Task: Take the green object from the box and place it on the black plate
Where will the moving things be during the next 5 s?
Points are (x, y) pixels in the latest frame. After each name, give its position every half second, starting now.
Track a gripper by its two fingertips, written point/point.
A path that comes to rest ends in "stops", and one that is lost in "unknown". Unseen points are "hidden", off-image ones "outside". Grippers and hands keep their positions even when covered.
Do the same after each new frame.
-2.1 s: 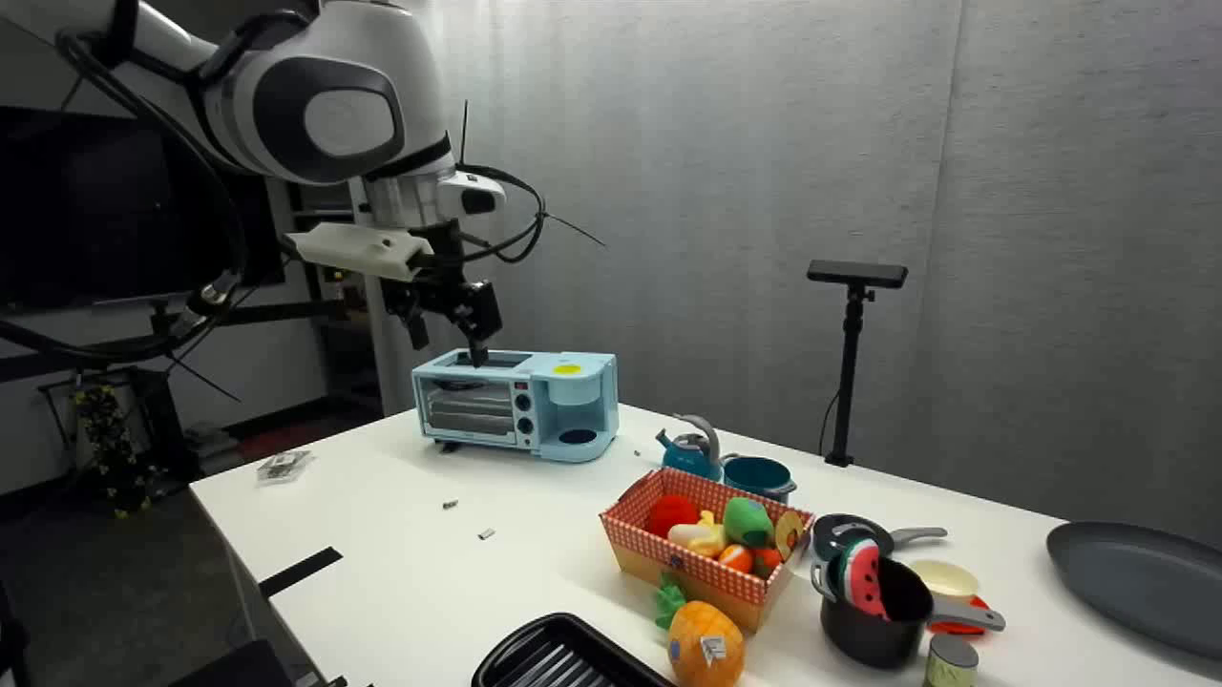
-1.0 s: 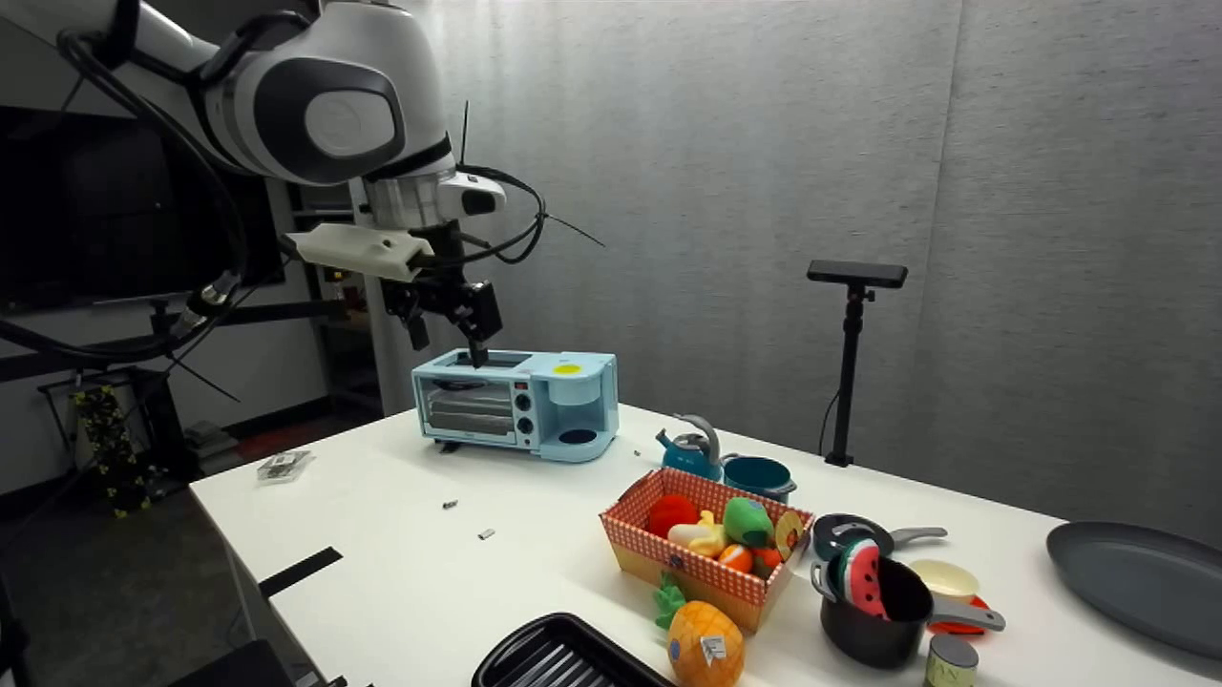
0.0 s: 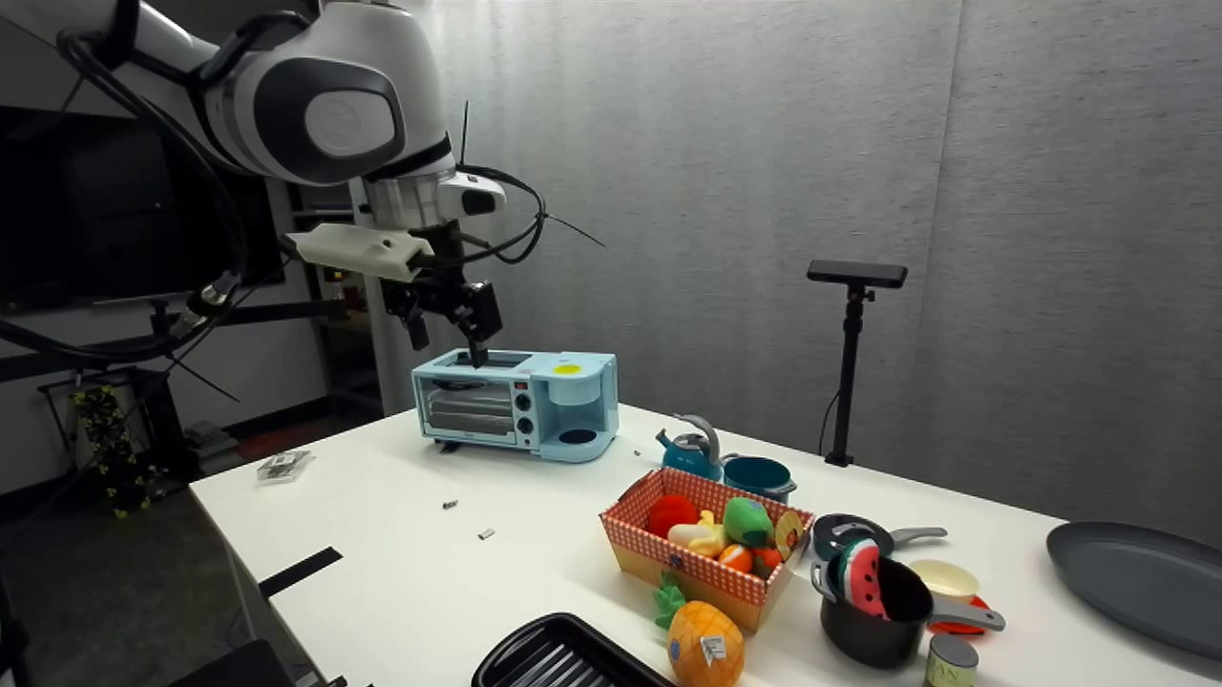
gripper: (480, 363)/(425, 348) (480, 363)/(425, 348) (480, 365)/(425, 350) (468, 392)/(412, 375) (477, 446)/(419, 429) (535, 509)/(467, 499) (616, 551)/(546, 541) (681, 543)/(613, 533) (728, 529)/(663, 521) (746, 523)/(684, 516) (759, 512)/(700, 507)

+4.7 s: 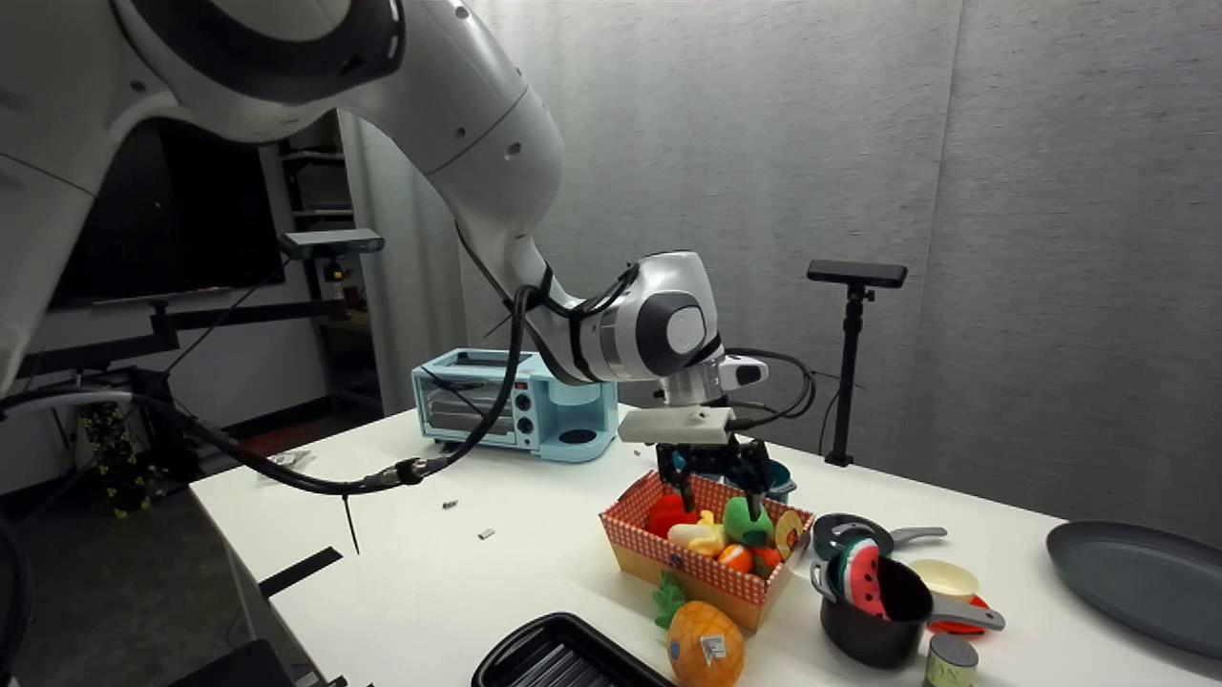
green plush fruit: (747, 523) (747, 523) (746, 523) (745, 523) (745, 523) (737, 490) (709, 484) (656, 519) (591, 561) (548, 604) (578, 683)
gripper: (753, 517)/(693, 511) (762, 510)/(705, 506) (771, 513)/(715, 509) (770, 527)/(724, 523) (759, 529)/(739, 527) (750, 498)/(737, 497) (722, 490)/(708, 489) (673, 528)/(658, 526) (609, 570)/(593, 567) (572, 615)/(546, 606) (578, 633)/(514, 611)

